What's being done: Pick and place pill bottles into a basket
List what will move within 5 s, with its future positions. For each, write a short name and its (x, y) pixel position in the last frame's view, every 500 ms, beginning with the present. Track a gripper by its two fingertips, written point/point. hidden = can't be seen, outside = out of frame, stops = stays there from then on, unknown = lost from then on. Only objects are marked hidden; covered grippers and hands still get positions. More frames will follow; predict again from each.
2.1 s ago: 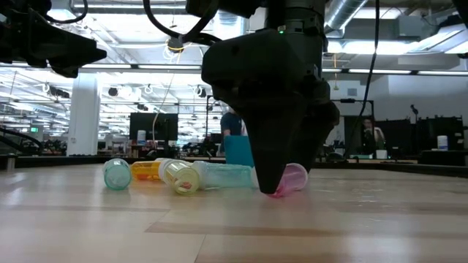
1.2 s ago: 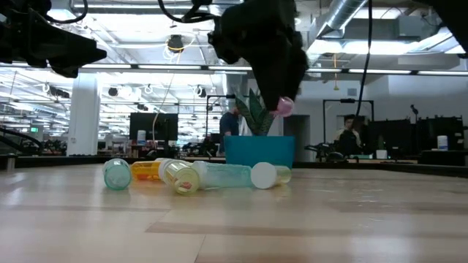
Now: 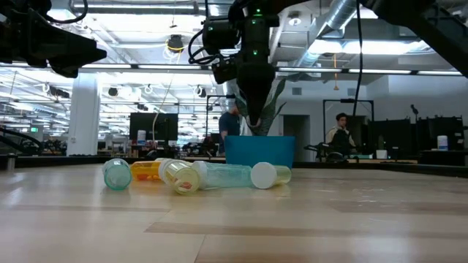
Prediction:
robot's right gripper: (253, 125)/(251, 126) (258, 137)/(256, 137) (250, 138)/(249, 139) (253, 148)/(252, 149) (252, 148)/(251, 149) (252, 148)/(251, 149) (251, 148)/(250, 149) (250, 149)/(248, 148) (257, 136)/(255, 137) (255, 102)/(265, 110) (238, 78)/(266, 93)

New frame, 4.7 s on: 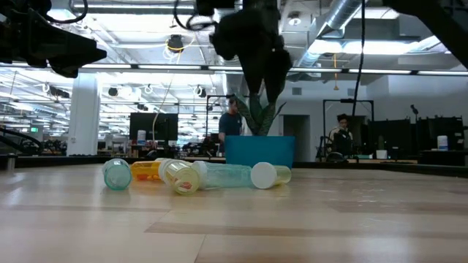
robot's right gripper: (255, 95)/(272, 104) (242, 85)/(274, 101) (247, 125)/(282, 130) (248, 133)/(283, 136) (250, 137)/(281, 136) (252, 138)/(280, 137) (247, 138)/(278, 138) (254, 161)/(283, 153) (255, 161)/(283, 153) (253, 160)/(282, 152) (246, 159)/(278, 155)

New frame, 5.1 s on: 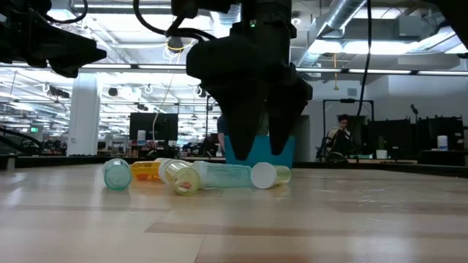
yellow pill bottle with white cap: (271, 175) (271, 175) (271, 175) (272, 175) (271, 175) (269, 176) (270, 169) (273, 152) (277, 135) (275, 121) (264, 114)
robot's right gripper: (243, 159)/(276, 155) (262, 160)/(290, 155) (255, 159)/(284, 155) (255, 185)/(286, 177) (250, 188)/(282, 179) (249, 188)/(283, 179) (254, 188)/(283, 180) (255, 187)/(279, 180) (265, 177)/(283, 170) (258, 106)/(270, 109) (251, 108)/(258, 112)

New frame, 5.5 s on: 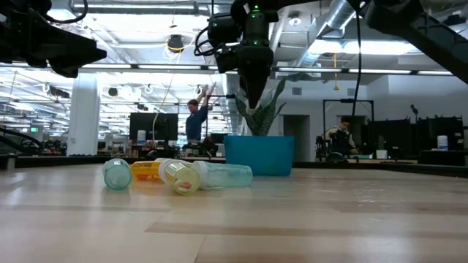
yellow pill bottle with white cap: (253, 106) (250, 119) (250, 128) hidden hidden hidden hidden hidden hidden hidden hidden
robot's right gripper: (251, 108)/(250, 113) (251, 125)/(249, 129) (255, 140)/(253, 144) (254, 153)/(252, 156) (253, 156)/(250, 158) (254, 157)/(250, 157) (259, 144)/(256, 146) (259, 110)/(259, 117) (229, 83)/(223, 94) (193, 64)/(190, 76) (222, 94)/(231, 105)

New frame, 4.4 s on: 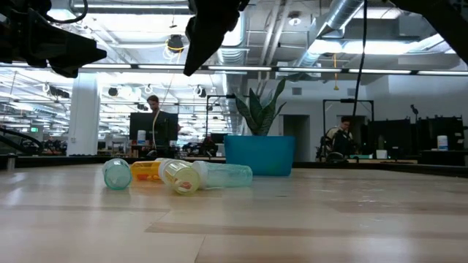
robot's right gripper: (191, 64)/(187, 75) (223, 85)/(227, 97) (212, 119)/(242, 128) (210, 114)/(247, 127) (205, 111)/(253, 126) (200, 130)/(254, 142) (191, 181)/(254, 187) (202, 174)/(261, 184) (238, 180)/(288, 179) (196, 129)/(250, 141) (199, 128)/(255, 136)

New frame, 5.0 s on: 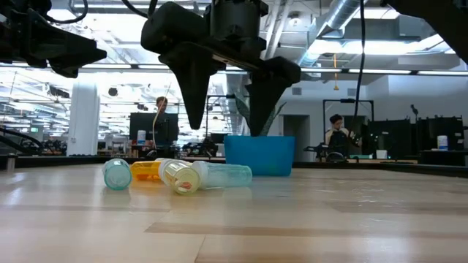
light blue pill bottle: (223, 175) (223, 175) (223, 175) (223, 175) (223, 175) (223, 175) (223, 175) (227, 175) (232, 175) (241, 165) (263, 121)
yellow bottle with red pill: (180, 177) (180, 177) (180, 177) (180, 177) (180, 177) (180, 177) (180, 177) (155, 177) (130, 178) (110, 178) (110, 178)
robot's right gripper: (199, 128)/(255, 136) (193, 134)/(250, 140) (193, 149)/(250, 152) (192, 155)/(248, 157) (190, 154)/(246, 157) (194, 154)/(248, 157) (194, 154)/(249, 157) (195, 182)/(253, 181) (199, 183)/(251, 181) (228, 174)/(262, 170) (257, 128)/(274, 121)

